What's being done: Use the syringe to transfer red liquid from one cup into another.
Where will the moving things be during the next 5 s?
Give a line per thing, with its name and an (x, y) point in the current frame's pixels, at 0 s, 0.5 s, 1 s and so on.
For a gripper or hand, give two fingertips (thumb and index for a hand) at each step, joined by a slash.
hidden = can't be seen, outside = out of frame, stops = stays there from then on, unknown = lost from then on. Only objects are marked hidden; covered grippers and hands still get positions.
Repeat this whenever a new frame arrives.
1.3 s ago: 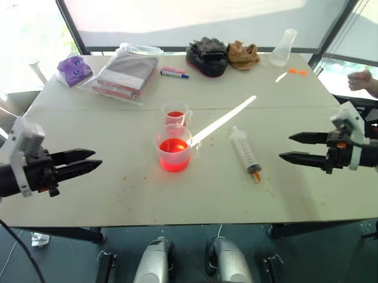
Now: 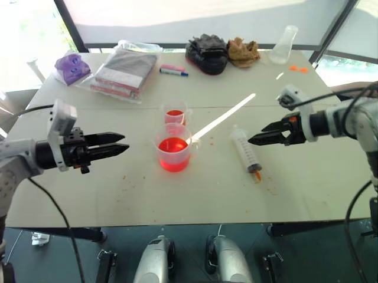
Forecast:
large clear syringe with orange tip: (246, 153) (243, 152) (238, 145) (197, 98) (164, 85) (160, 102) (162, 112) (164, 120) (166, 121) (164, 118) (166, 100)
left gripper: (129, 146)/(125, 137) (157, 142)/(153, 132) (158, 136)/(152, 125) (130, 105)/(123, 96) (126, 74)/(120, 64) (144, 72)/(140, 61) (162, 82)/(158, 70) (168, 93)/(164, 82) (171, 91)/(166, 81) (166, 86)/(162, 76) (136, 98)/(131, 88)
right gripper: (247, 141)/(261, 130) (232, 143)/(239, 137) (224, 137)/(228, 132) (183, 89)/(196, 83) (151, 78)/(170, 70) (147, 98)/(165, 88) (150, 110)/(166, 99) (152, 119)/(168, 107) (155, 121)/(171, 110) (153, 125)/(169, 114) (155, 105)/(172, 95)
human hand on the left: outside outside outside (369, 69)/(358, 77) outside outside outside (373, 127)/(377, 144) (373, 127)/(377, 144) stops

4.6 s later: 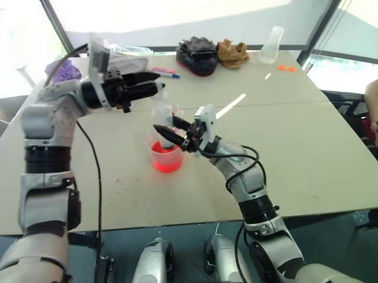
large clear syringe with orange tip: (163, 118) (167, 96) (162, 53) (158, 62) (158, 67) (158, 71) (158, 73) (159, 75) (159, 76) (160, 78) (180, 49)
left gripper: (165, 85)/(161, 75) (129, 101)/(124, 91) (128, 94)/(121, 85) (138, 40)/(128, 32) (148, 29)/(139, 20) (154, 32)/(148, 24) (155, 34)/(150, 29) (154, 38)/(150, 33) (154, 42)/(149, 36) (153, 45)/(148, 40) (122, 71)/(117, 65)
right gripper: (153, 126)/(169, 115) (155, 100)/(173, 90) (150, 51)/(168, 45) (147, 60)/(164, 54) (147, 68)/(164, 61) (148, 73)/(164, 66) (148, 75)/(164, 67) (148, 75)/(164, 67) (148, 73)/(164, 65) (148, 71)/(165, 63) (170, 39)/(186, 33)
human hand on the left: (371, 126)/(376, 144) (370, 126)/(376, 143) (369, 123)/(374, 140) (362, 123)/(365, 133) (356, 124)/(359, 133) (352, 126)/(355, 136) stops
human hand on the right: outside outside outside (374, 133)/(373, 139) (371, 131)/(366, 138) (364, 133)/(361, 139) stops

